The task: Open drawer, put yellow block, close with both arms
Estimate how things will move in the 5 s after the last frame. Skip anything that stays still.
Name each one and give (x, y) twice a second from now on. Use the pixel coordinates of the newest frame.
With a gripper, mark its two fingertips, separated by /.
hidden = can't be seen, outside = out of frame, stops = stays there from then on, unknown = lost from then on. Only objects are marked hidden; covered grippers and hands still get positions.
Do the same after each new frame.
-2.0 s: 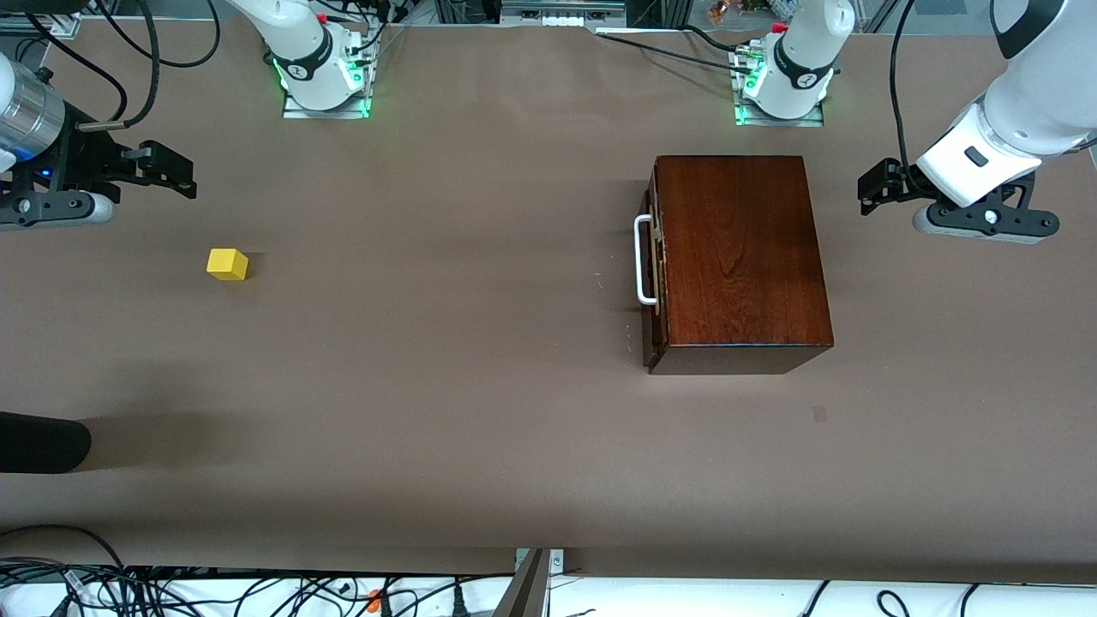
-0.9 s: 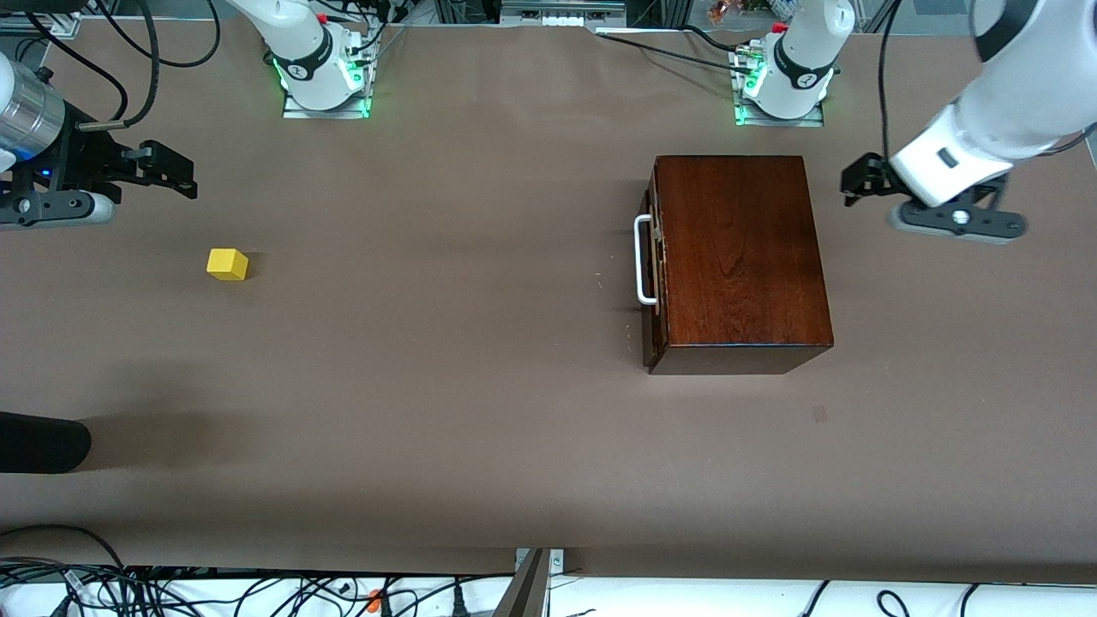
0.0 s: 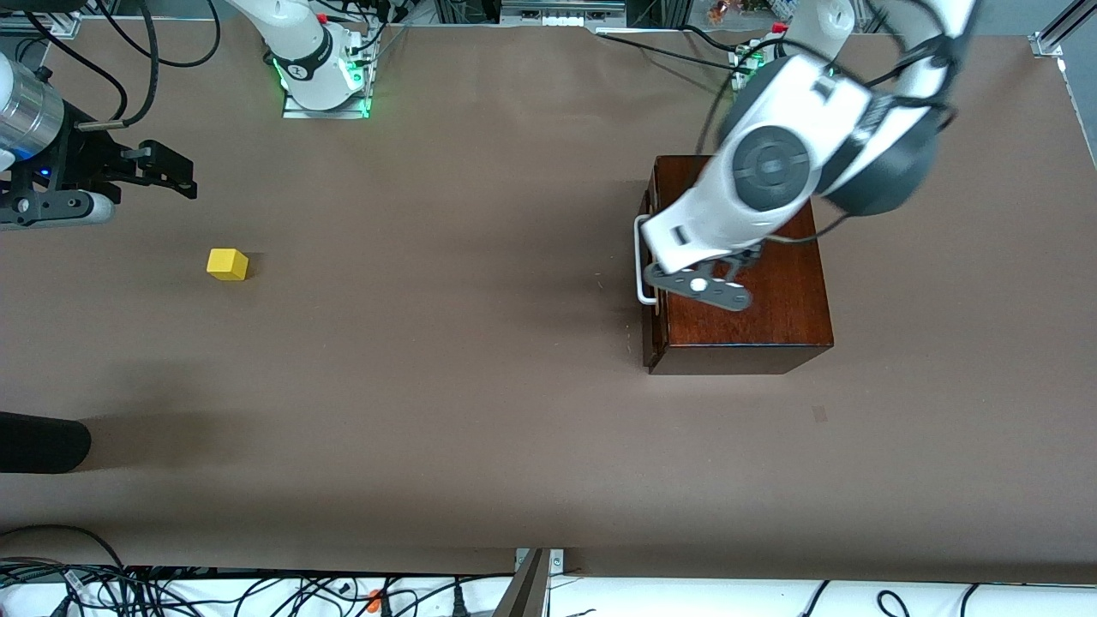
wooden drawer with white handle: (720, 260) (720, 260) (720, 260) (720, 260) (719, 260) (713, 260) (707, 260) (693, 260) (685, 260) stops
robot's left gripper: (665, 239)/(722, 257) (603, 257)/(657, 269) (590, 266)/(640, 273) (595, 270)/(642, 271) (598, 276)/(644, 274) (594, 276)/(640, 273) (581, 277)/(627, 275) (568, 275)/(614, 273) (557, 272)/(604, 271) (553, 271)/(600, 270) (541, 272)/(589, 270)
robot's right gripper: (121, 197)/(191, 192) (119, 196)/(189, 192) (116, 197)/(186, 193) (115, 197)/(185, 194) (115, 197)/(185, 194) (115, 198)/(184, 194) (112, 198)/(182, 195) (101, 199)/(170, 198) (95, 206)/(163, 207) (94, 208)/(162, 200) (108, 225)/(169, 206)

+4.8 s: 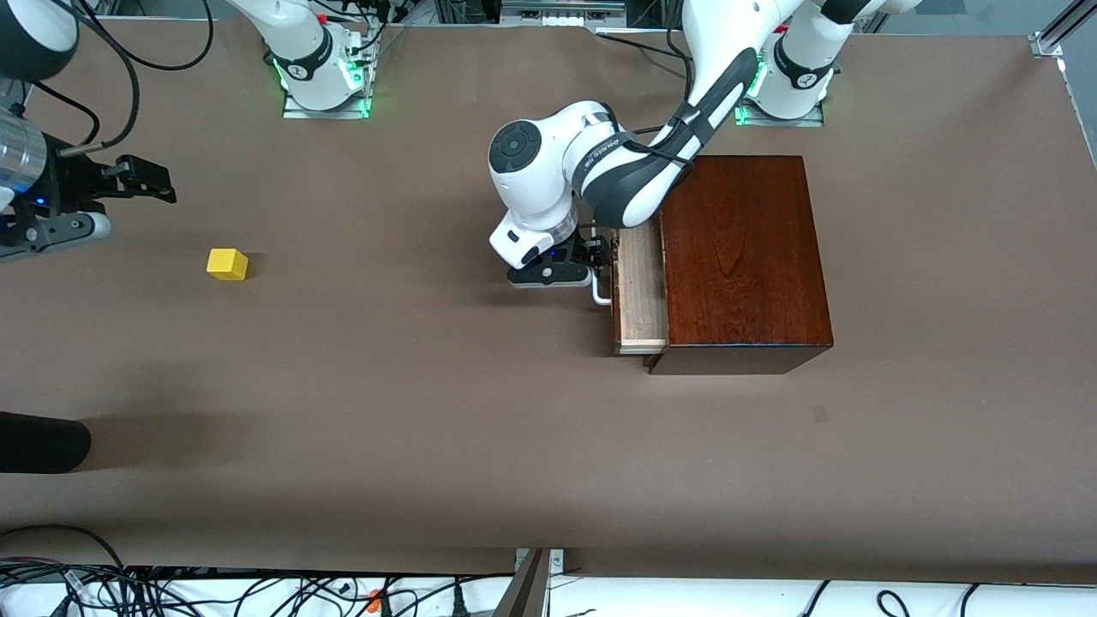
yellow block: (226, 264) (226, 264) (226, 264) (226, 264) (226, 264) (226, 264) (226, 264) (226, 264) (224, 264) (201, 267) (267, 261)
robot's left gripper: (548, 272)/(595, 271) (537, 273)/(585, 271) (573, 249)/(630, 247) (729, 246)/(799, 249) (853, 247)/(926, 253) (885, 226)/(955, 234) (914, 223)/(983, 228) (912, 221)/(982, 226) (912, 218)/(982, 224) (911, 222)/(981, 227) (910, 231)/(980, 237)
robot's right gripper: (106, 212)/(170, 197) (104, 248)/(159, 223) (115, 263)/(164, 239) (146, 264)/(194, 254) (169, 265)/(214, 264) (184, 263)/(228, 265) (195, 261)/(238, 263) (201, 261)/(239, 264) (209, 263)/(234, 264) (184, 265)/(212, 263) (210, 265)/(241, 261)

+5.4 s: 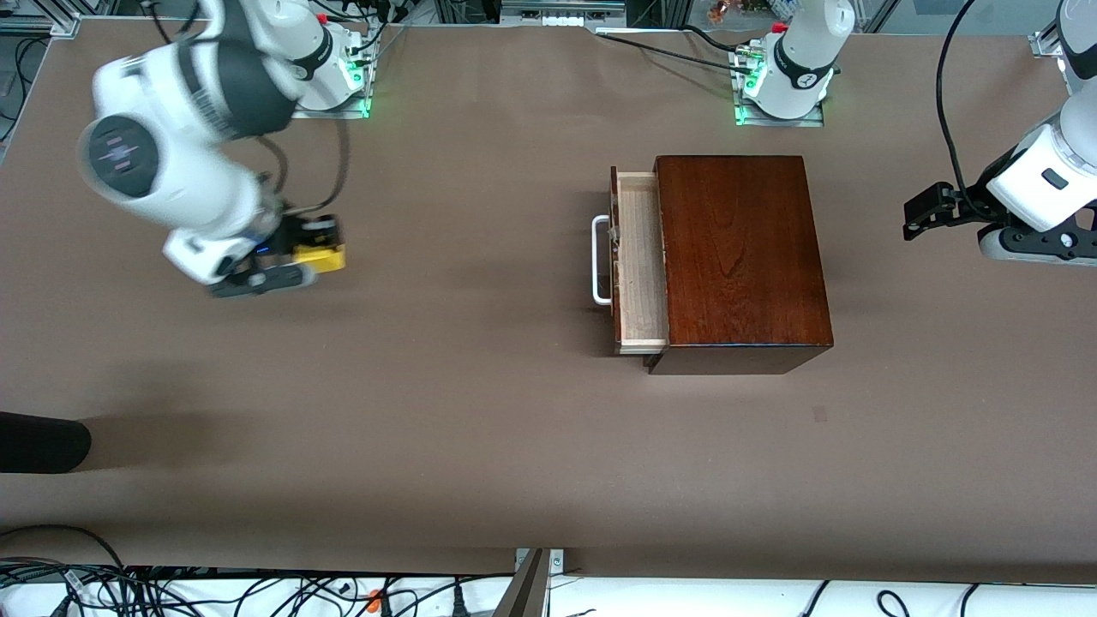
yellow block: (321, 255) (444, 215) (541, 192) (593, 179) (616, 178) (638, 188) (639, 200) (637, 212) (636, 223) stops
robot's right gripper: (301, 252)/(333, 247) (426, 208)/(459, 201) (528, 188)/(558, 172) (586, 188)/(603, 163) (610, 191)/(614, 163) (636, 203)/(637, 176) (639, 210)/(639, 184) (638, 226)/(639, 201) (634, 235)/(635, 210) (635, 238)/(636, 213) (628, 244)/(629, 206)

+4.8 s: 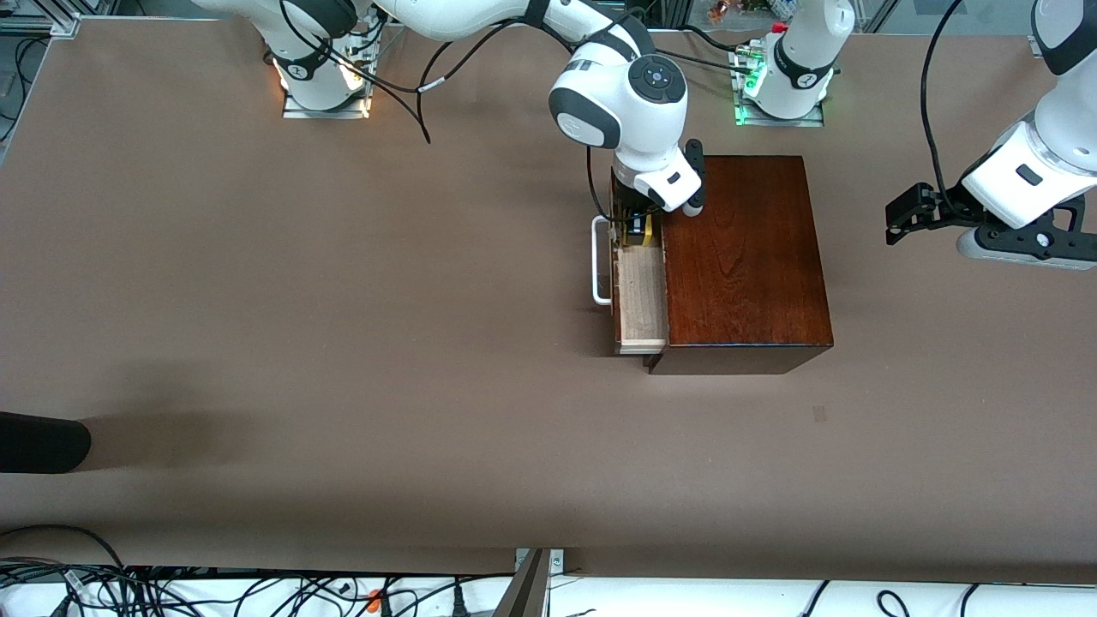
wooden drawer with white handle: (677, 260) (677, 260) (677, 260) (677, 260) (677, 260) (677, 260) (677, 260) (677, 260) (677, 260) (689, 260) (707, 260)
robot's left gripper: (891, 238)/(961, 246) (888, 239)/(958, 247) (877, 242)/(945, 251) (823, 246)/(886, 264) (700, 222)/(748, 259) (605, 207)/(631, 256) (567, 230)/(565, 279) (555, 233)/(550, 280) (583, 228)/(576, 273) (596, 228)/(590, 274) (615, 236)/(612, 283)
robot's right gripper: (632, 242)/(633, 214) (632, 231)/(633, 188) (611, 173)/(618, 126) (455, 177)/(489, 125) (323, 183)/(380, 134) (199, 182)/(265, 148) (113, 159)/(180, 146) (119, 166)/(186, 159) (109, 167)/(183, 162) (106, 181)/(178, 179) (97, 180)/(170, 180)

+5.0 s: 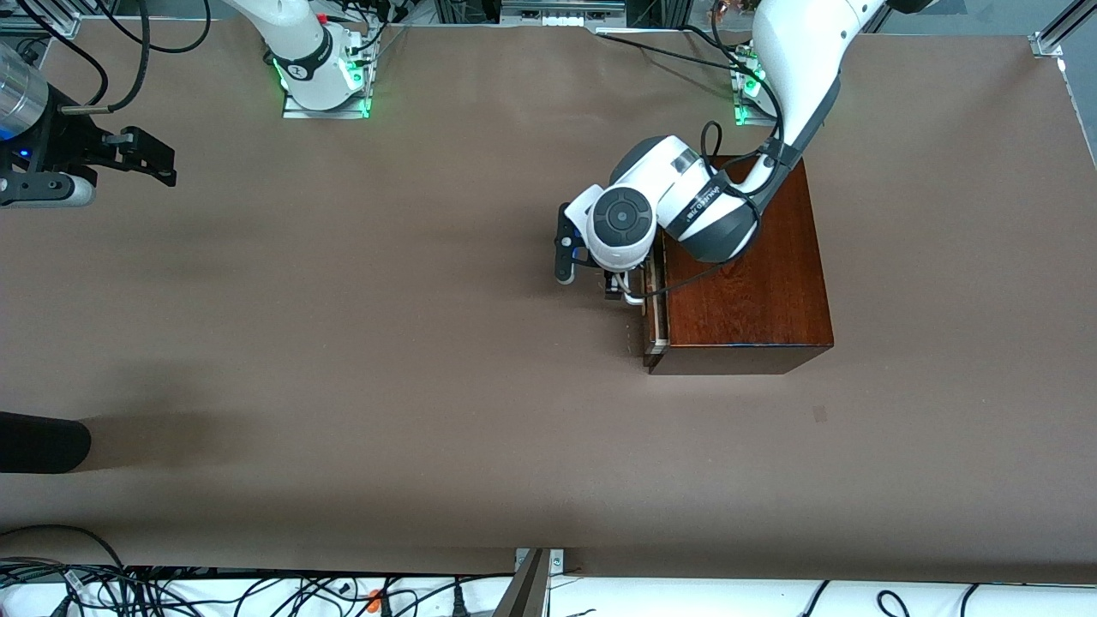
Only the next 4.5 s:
robot's left gripper: (616, 236)/(613, 284) (624, 239)/(622, 286) (628, 240)/(626, 287) (630, 240)/(628, 288) (630, 195)/(643, 247) (776, 200)/(817, 248) (877, 209)/(937, 244) (912, 200)/(986, 207) (918, 206)/(991, 211) (918, 207)/(992, 211)

